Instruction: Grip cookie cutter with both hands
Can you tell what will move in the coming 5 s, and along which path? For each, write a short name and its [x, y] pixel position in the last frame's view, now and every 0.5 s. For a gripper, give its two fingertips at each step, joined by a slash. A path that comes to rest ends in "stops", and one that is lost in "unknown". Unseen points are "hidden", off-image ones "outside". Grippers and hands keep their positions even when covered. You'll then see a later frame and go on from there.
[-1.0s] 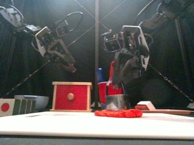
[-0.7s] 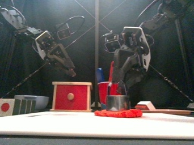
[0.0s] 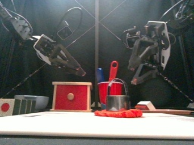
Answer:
robot's left gripper: [85, 71]/[78, 64] [89, 70]/[84, 63] [92, 71]/[87, 65] [94, 72]/[89, 65] [98, 74]/[93, 67] [98, 73]/[93, 66] [99, 73]/[94, 66] [99, 74]/[94, 67] [100, 70]/[93, 62] [105, 79]/[99, 72] [107, 83]/[101, 76]
robot's right gripper: [130, 62]/[133, 80] [131, 58]/[131, 73] [130, 61]/[129, 74] [134, 54]/[133, 69] [136, 55]/[134, 71] [134, 57]/[134, 74] [122, 46]/[124, 61] [121, 52]/[126, 62] [128, 52]/[134, 64] [127, 61]/[135, 71] [123, 72]/[134, 78]

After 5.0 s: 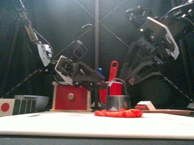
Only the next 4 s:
robot's left gripper: [107, 83]/[101, 76] [111, 86]/[105, 79] [112, 85]/[105, 79] [112, 86]/[105, 79] [114, 90]/[107, 84] [113, 90]/[108, 84] [114, 86]/[108, 81] stops
robot's right gripper: [123, 72]/[134, 78] [122, 79]/[133, 84] [120, 81]/[132, 86] [117, 84]/[129, 88] [116, 86]/[128, 90] [116, 87]/[128, 91] [116, 87]/[127, 91] [115, 87]/[127, 90] [116, 89]/[126, 92]

